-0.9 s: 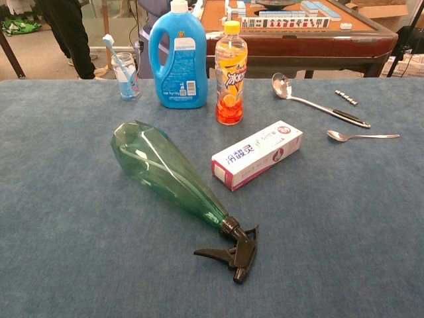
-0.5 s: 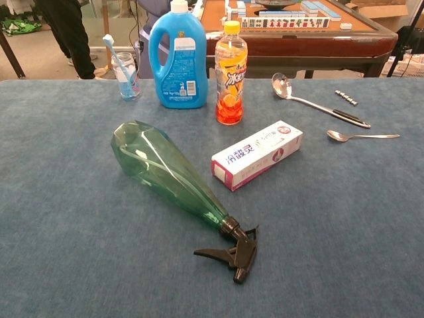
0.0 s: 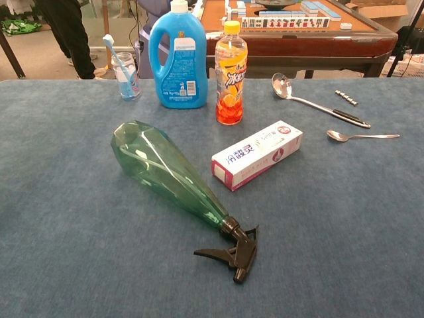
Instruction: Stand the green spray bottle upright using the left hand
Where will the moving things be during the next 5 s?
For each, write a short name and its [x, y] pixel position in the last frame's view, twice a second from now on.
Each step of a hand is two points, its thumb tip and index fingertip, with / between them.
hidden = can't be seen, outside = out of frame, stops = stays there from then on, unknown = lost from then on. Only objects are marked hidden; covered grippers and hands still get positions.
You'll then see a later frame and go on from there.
green spray bottle: [178, 187] [178, 187] [178, 187] [178, 187] [178, 187] [178, 185] [174, 168] [153, 113] [122, 81] [105, 84] [94, 90]
left robot hand: outside [52, 130]/[100, 80] [112, 158]/[169, 117] [153, 178]/[208, 144] [162, 192]/[210, 169] [167, 201]/[209, 180] [164, 183]/[197, 159] [152, 123]/[170, 88] [123, 81]/[130, 49] [106, 81]/[108, 54] [95, 93]/[97, 63]

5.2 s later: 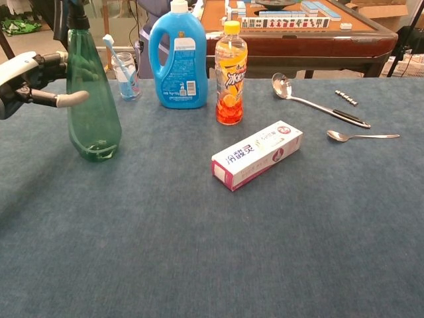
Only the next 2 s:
green spray bottle: [89, 91] [83, 91] [76, 91] stops
left robot hand: [88, 95]/[91, 64] [82, 99]/[83, 62] [80, 100]/[78, 51] [48, 100]/[51, 52] outside

